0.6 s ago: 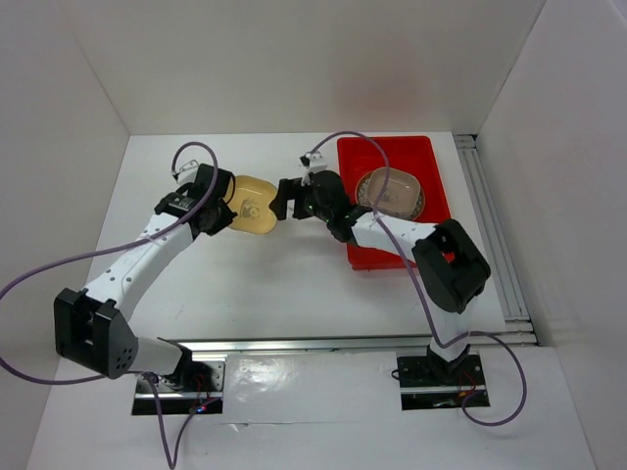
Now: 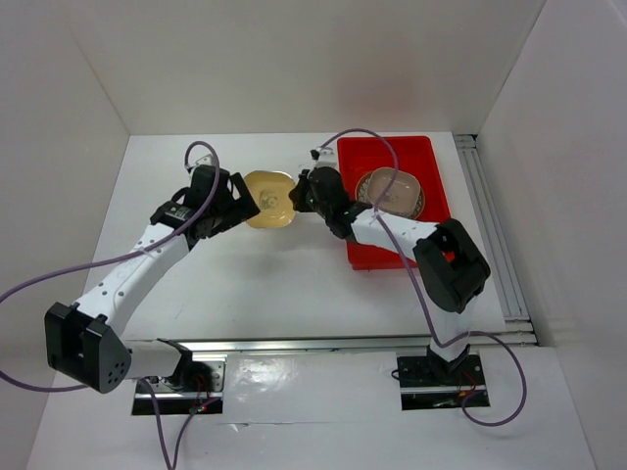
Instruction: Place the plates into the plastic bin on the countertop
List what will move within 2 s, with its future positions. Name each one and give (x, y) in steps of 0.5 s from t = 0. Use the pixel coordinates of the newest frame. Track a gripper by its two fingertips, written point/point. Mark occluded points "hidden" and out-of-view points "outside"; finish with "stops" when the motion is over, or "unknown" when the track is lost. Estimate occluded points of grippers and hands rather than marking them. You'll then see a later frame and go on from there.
yellow square plate: (270, 199) (341, 178) (395, 168) (394, 189) (394, 189)
robot's left gripper: (228, 223)/(257, 209) (215, 224)/(248, 215) (214, 229)/(248, 224) (212, 230)/(246, 225) (187, 231)/(223, 224)
robot's right gripper: (292, 193)/(292, 193) (416, 153)/(416, 153) (421, 167)/(421, 168) (404, 167)/(434, 178) (396, 171)/(435, 174)

